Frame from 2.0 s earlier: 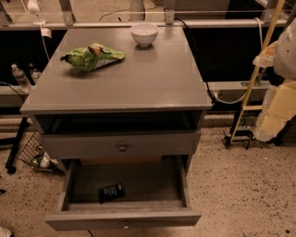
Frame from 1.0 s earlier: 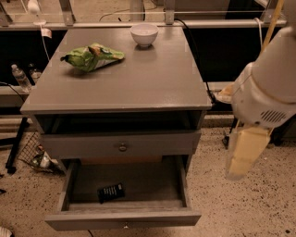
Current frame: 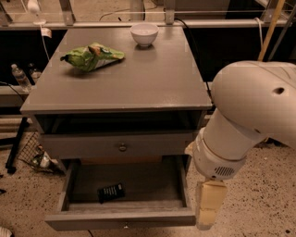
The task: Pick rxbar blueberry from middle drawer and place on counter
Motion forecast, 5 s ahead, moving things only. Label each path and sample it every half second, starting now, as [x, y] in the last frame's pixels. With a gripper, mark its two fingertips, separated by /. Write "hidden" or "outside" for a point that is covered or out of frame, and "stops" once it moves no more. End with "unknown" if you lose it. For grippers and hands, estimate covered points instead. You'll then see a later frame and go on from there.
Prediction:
robot gripper with yellow fingers: [203, 228]/[185, 151] [185, 235]/[167, 171] [173, 235]/[157, 181] [165, 235]/[153, 183] [160, 232]/[153, 180] [154, 225]/[152, 174] [144, 209]/[148, 165] [141, 209]/[146, 165] [133, 208]/[140, 166] [127, 209]/[135, 168] [121, 210]/[131, 169]

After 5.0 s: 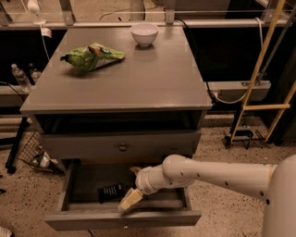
dark blue RXBAR snack bar: [111, 193] [111, 193] [111, 193] [111, 193] [111, 193] [111, 193] [111, 193] [111, 193] [111, 192] [114, 188] [116, 185]
robot gripper with yellow fingers: [121, 210]/[131, 169] [115, 206]/[128, 168] [109, 205]/[125, 168] [106, 205]/[122, 168] [103, 205]/[120, 169] [101, 205]/[119, 170] [103, 206]/[120, 172] [103, 206]/[119, 174] [104, 200]/[118, 175] [106, 195]/[116, 177] [107, 189]/[114, 178]

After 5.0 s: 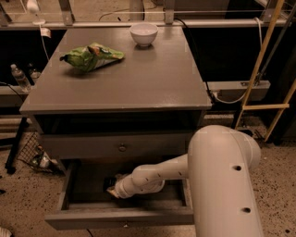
dark blue RXBAR snack bar: [116, 185] [116, 185] [116, 185] [115, 185] [115, 186] [114, 187] [111, 183] [108, 180] [112, 178] [122, 170] [123, 169]
robot gripper with yellow fingers: [107, 189]/[114, 178] [107, 190]/[113, 179] [107, 190]/[113, 179] [107, 190]/[113, 179] [106, 191]/[112, 180] [106, 192]/[112, 181] [101, 187]/[107, 176] [98, 185]/[105, 173] [103, 183]/[109, 171] [113, 176]/[119, 163] [113, 175]/[120, 162]

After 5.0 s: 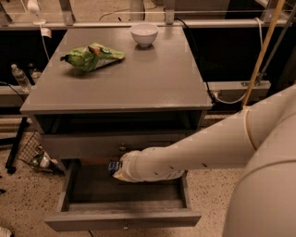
dark blue RXBAR snack bar: [123, 169] [135, 161] [144, 156] [154, 153] [170, 148] [186, 142] [205, 135] [216, 126] [215, 116] [200, 107] [190, 96]
robot gripper with yellow fingers: [113, 175]/[120, 162] [125, 167]/[132, 153] [134, 163]/[140, 149] [144, 160]/[150, 146] [160, 154]/[166, 140] [176, 149]/[183, 134] [195, 142]/[203, 126] [206, 134]/[214, 118] [204, 124]/[212, 107] [189, 114]/[197, 98] [180, 102]/[186, 87]

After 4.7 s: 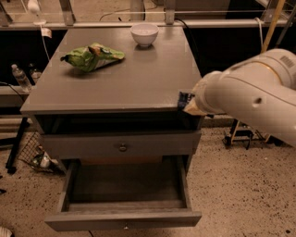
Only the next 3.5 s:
dark blue RXBAR snack bar: [196, 104] [188, 92] [180, 80] [173, 72] [172, 67] [172, 74] [171, 82] [171, 82]
robot gripper with yellow fingers: [184, 110]/[191, 94] [177, 97]/[184, 84] [171, 85]/[176, 73] [164, 77]/[169, 65] [163, 72]/[169, 60] [163, 79]/[174, 44] [167, 86]/[184, 29] [172, 85]/[188, 28]

